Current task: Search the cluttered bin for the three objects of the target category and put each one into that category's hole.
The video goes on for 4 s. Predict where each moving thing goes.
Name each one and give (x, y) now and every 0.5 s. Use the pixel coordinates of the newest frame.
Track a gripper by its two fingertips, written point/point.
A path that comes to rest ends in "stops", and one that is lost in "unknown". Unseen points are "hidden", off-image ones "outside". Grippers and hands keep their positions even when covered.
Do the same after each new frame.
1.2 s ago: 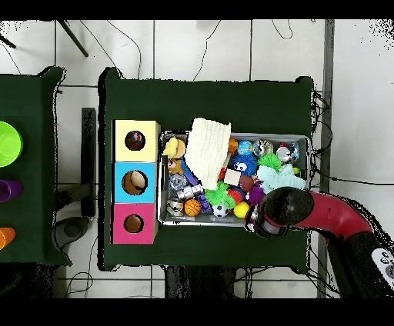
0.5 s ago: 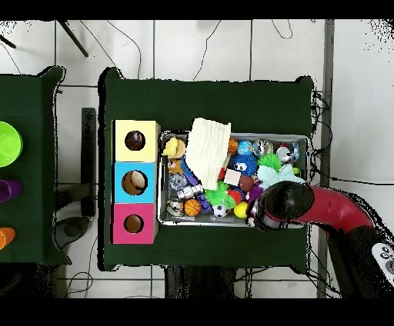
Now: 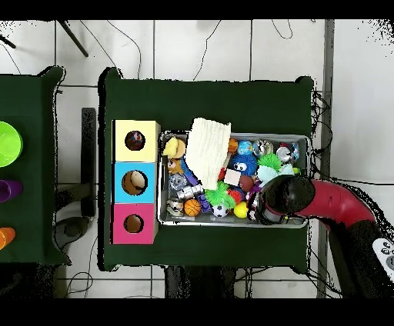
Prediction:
gripper: (258, 211)/(258, 211) (262, 209)/(262, 209) (271, 204)/(271, 204) (267, 197)/(267, 197) (260, 195)/(260, 195) (259, 193)/(259, 193) (260, 193)/(260, 193) (256, 194)/(256, 194) (251, 191)/(251, 191)

